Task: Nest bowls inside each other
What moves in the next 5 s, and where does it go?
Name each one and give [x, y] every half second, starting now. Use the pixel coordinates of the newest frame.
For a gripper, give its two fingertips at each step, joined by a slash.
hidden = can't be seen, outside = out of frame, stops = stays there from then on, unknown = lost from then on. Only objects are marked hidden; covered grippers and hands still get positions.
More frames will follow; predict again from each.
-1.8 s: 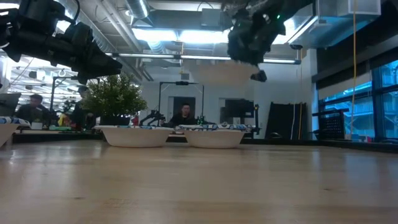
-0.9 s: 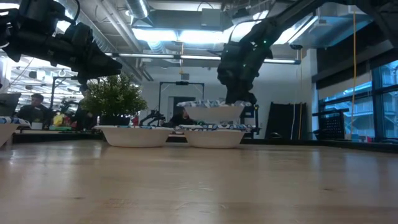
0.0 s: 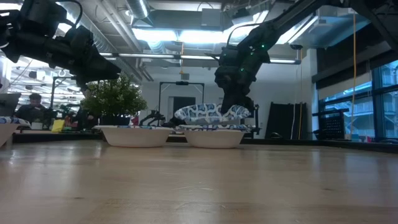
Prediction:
paper bowl with blue pattern: [212, 117] [214, 124] [214, 131] stops
robot's left gripper: [119, 77]/[120, 72] [119, 77]/[120, 72] [119, 77]/[120, 72] [119, 76]/[120, 72] [120, 76]/[120, 71] [121, 73]/[121, 68] [121, 71]/[120, 66] [120, 73]/[121, 68] [120, 72]/[120, 66] [117, 80]/[116, 68] [110, 78]/[106, 66]
robot's right gripper: [222, 113]/[223, 113] [225, 114]/[227, 116] [222, 109]/[225, 113] [215, 58]/[216, 63] [219, 53]/[220, 57] [231, 63]/[231, 65] [263, 53]/[262, 56] [263, 56]/[263, 59] [264, 60]/[264, 63] [265, 63]/[265, 65] [266, 67]/[266, 69]

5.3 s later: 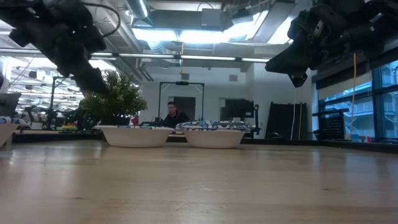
paper bowl with blue pattern: [135, 136] [135, 136] [135, 136] [135, 136] [135, 136] [135, 136] [135, 136] [131, 136] [128, 136] [127, 135] [128, 132]
robot's left gripper: [108, 95]/[101, 85] [121, 99]/[114, 94] [115, 120]/[108, 116] [119, 118]/[112, 113] [119, 119]/[114, 114] [117, 120]/[110, 118] [116, 134]/[110, 134] [114, 137]/[110, 138] [113, 137]/[111, 138] [113, 137]/[111, 138] [121, 134]/[120, 134]

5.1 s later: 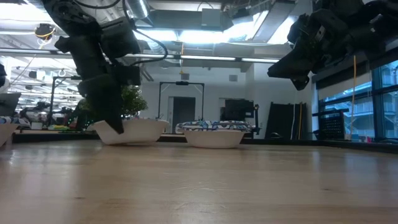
robot's left gripper: [122, 132]/[121, 132] [133, 110]/[133, 109] [134, 108]/[134, 107] [131, 111]/[131, 110] [135, 109]/[136, 106] [131, 111]/[132, 108] [121, 117]/[122, 114] [122, 117]/[123, 112] [122, 118]/[123, 112] [122, 120]/[118, 120] [118, 134]/[115, 137]

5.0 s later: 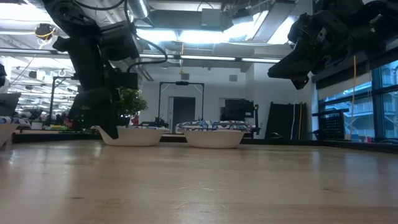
paper bowl with blue pattern: [131, 136] [128, 135] [132, 135] [148, 109] [175, 87] [190, 92] [201, 105] [208, 114] [209, 120] [211, 126] [211, 127]
robot's left gripper: [118, 134]/[115, 137] [119, 134]/[118, 135] [119, 134]/[119, 134] [139, 103]/[139, 103] [173, 73]/[173, 73] [199, 91]/[199, 91] [201, 108]/[201, 108] [200, 107]/[201, 108] [200, 107]/[201, 108] [191, 82]/[190, 80] [150, 69]/[148, 64]

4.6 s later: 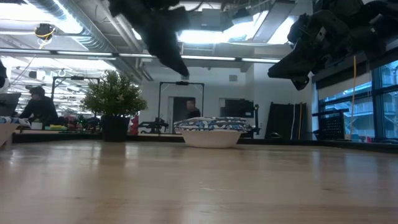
robot's left gripper: [185, 75]/[184, 73] [139, 66]/[136, 59] [68, 80]/[57, 72] [32, 94]/[9, 89] [28, 110]/[4, 107] [40, 119]/[16, 116] [28, 135]/[1, 134] [27, 137]/[0, 137] [32, 137]/[7, 137] [22, 137]/[18, 137] [22, 136]/[22, 136]
robot's right gripper: [269, 73]/[269, 75] [269, 72]/[268, 74] [266, 66]/[266, 68] [262, 59]/[262, 62] stops

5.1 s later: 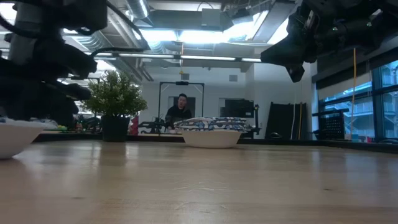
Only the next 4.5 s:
paper bowl with blue pattern: [9, 136] [78, 100] [173, 58] [211, 60] [210, 86] [207, 91] [206, 105] [213, 105] [213, 114] [211, 124]
robot's left gripper: [24, 136]/[24, 136] [101, 97]/[101, 97] [182, 64]/[182, 64] [194, 64]/[194, 64] [194, 95]/[194, 95] [194, 89]/[194, 89] [192, 105]/[192, 105] [199, 106]/[199, 105] [197, 107]/[199, 105] [192, 110]/[196, 107]
robot's right gripper: [261, 57]/[261, 59] [261, 57]/[261, 59] [262, 56]/[262, 59] [264, 55]/[263, 58] [262, 62]/[261, 65] [262, 65]/[262, 67] stops

